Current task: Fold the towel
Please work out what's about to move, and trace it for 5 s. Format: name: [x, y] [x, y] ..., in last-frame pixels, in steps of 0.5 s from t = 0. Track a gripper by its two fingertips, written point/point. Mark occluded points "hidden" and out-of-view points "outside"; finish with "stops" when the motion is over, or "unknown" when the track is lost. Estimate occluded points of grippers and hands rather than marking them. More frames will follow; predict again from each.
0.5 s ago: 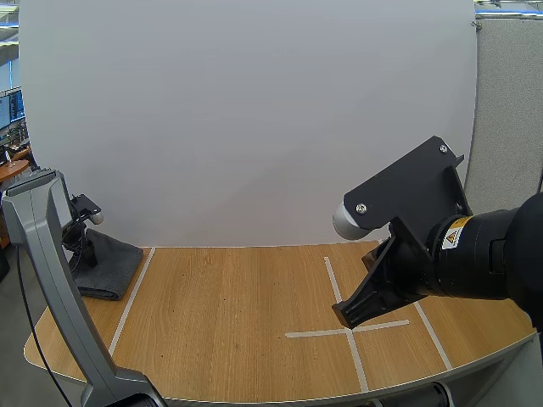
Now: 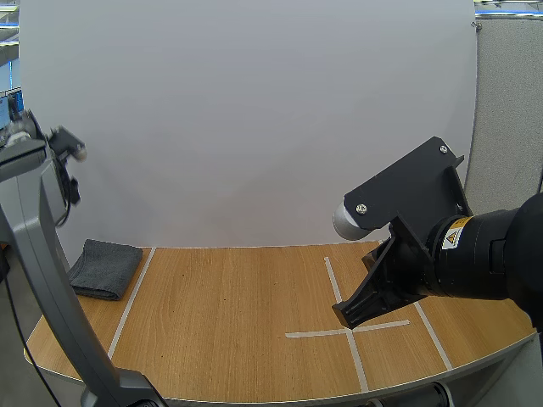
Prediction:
robot's left gripper: [59, 201]/[76, 216] [49, 98]/[50, 98] [73, 69]/[73, 69] [99, 53]/[99, 53] [175, 160]/[175, 160] [161, 173]/[162, 173] [133, 223]/[133, 223] [148, 270]/[148, 270] [153, 303]/[153, 303] stops
robot's right gripper: [369, 264]/[369, 264] [380, 247]/[380, 247] [386, 241]/[386, 241] [379, 256]/[379, 256] [378, 255]/[378, 255] [378, 255]/[378, 255] [378, 255]/[378, 255] [378, 255]/[378, 255] [378, 255]/[378, 255] [378, 255]/[378, 255] [379, 269]/[379, 269]

